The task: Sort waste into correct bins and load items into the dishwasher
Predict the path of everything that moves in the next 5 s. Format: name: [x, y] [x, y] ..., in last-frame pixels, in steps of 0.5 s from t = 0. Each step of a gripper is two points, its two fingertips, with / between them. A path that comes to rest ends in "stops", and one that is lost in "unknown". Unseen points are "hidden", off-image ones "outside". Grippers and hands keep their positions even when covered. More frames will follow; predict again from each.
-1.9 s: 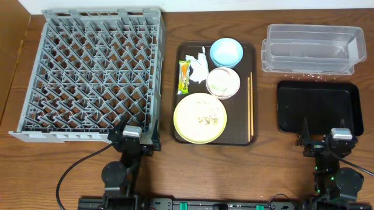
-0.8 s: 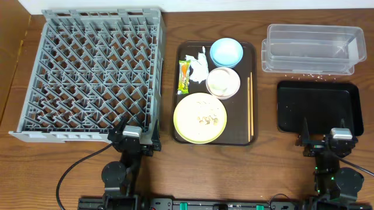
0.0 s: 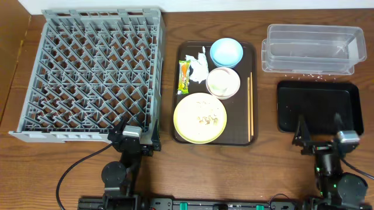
yellow-green snack wrapper: [184, 77] [184, 77] [184, 77] [184, 77] [184, 77] [184, 77] [184, 77] [184, 77] [186, 74] [189, 66] [266, 40]
robot's right gripper: [301, 115]/[334, 112] [310, 124]/[329, 110] [321, 104]/[347, 92] [269, 54]/[286, 38] [207, 67]/[232, 48] [162, 64]/[183, 46] [168, 69]/[187, 63] [176, 80]/[189, 77] [183, 80]/[186, 80] [186, 62]/[186, 62] [263, 18]/[263, 18]

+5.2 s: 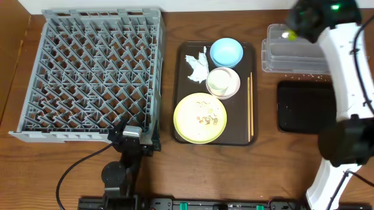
yellow-green snack wrapper: [297, 29] [314, 34] [310, 64] stops
crumpled white napkin: [198, 67] [198, 67] [198, 67] [198, 67] [198, 67] [198, 67] hidden hidden hidden [306, 41] [310, 51]
robot's right gripper: [299, 24]/[299, 24] [316, 26]/[319, 33] [292, 17]/[292, 17] [186, 40]/[206, 37] [169, 65]/[189, 60] [180, 68]/[200, 65] [191, 65]/[211, 64] [201, 69]/[201, 69] [228, 14]/[228, 14] [306, 35]/[306, 35] [291, 20]/[311, 38]

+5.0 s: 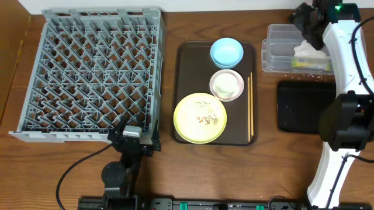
small white cup: [226, 85] [226, 85] [226, 85] [226, 85] [226, 85] [226, 82] [229, 75] [229, 75] [227, 81] [226, 84] [226, 84]
robot's right gripper: [291, 20]/[311, 38] [223, 41]/[240, 42] [204, 72]/[230, 65] [206, 84]/[221, 79] [209, 89]/[217, 87] [217, 89]/[217, 89] [218, 73]/[218, 73] [217, 73]/[217, 73] [213, 84]/[221, 83] [215, 73]/[246, 67] [241, 81]/[273, 79]

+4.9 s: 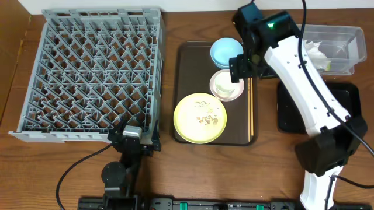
robot's right gripper: [239, 79]/[271, 76] [254, 90]/[264, 90] [254, 102]/[256, 102] [249, 103]/[251, 103] [244, 104]/[247, 104] [246, 103]/[250, 103] [246, 98]/[251, 98] [245, 97]/[251, 97] [241, 101]/[247, 101] [244, 101]/[247, 101] [248, 93]/[248, 93]

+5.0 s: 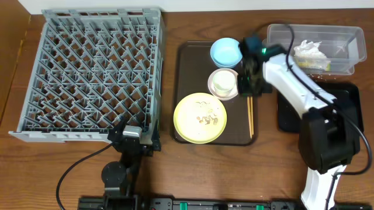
wooden chopstick: [248, 105] [233, 61] [163, 45] [144, 66] hidden hidden hidden hidden hidden hidden hidden
wooden chopstick: [251, 103] [251, 103] [251, 103] [251, 103] [251, 103] [251, 103] [251, 103] [251, 103] [251, 103] [243, 90] [224, 59]
robot's right gripper: [248, 93]/[248, 93] [229, 49]/[229, 49] [154, 45]/[154, 45] [145, 59]/[148, 59] [158, 60]/[177, 61] [247, 64]/[273, 67] [252, 97]/[257, 97] [248, 101]/[254, 101] [247, 103]/[252, 103] [251, 106]/[251, 106] [248, 77]/[248, 77]

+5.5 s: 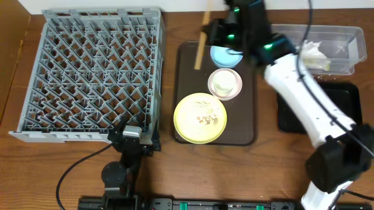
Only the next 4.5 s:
wooden chopstick: [205, 28] [178, 49] [151, 71] [150, 71] [150, 71] [150, 71] [150, 71] [150, 71] [150, 71] hidden
robot's left gripper: [126, 117]/[156, 121] [126, 117]/[156, 121] [126, 117]/[156, 121] [126, 117]/[156, 121] [126, 117]/[156, 121] [124, 117]/[154, 120] [121, 118]/[151, 119] [150, 112]/[175, 131] [144, 114]/[171, 120] [161, 97]/[187, 95]
robot's right gripper: [199, 28]/[199, 28] [149, 58]/[149, 58] [141, 63]/[149, 64] [177, 52]/[201, 54] [272, 39]/[298, 55] [309, 49]/[337, 69] stops

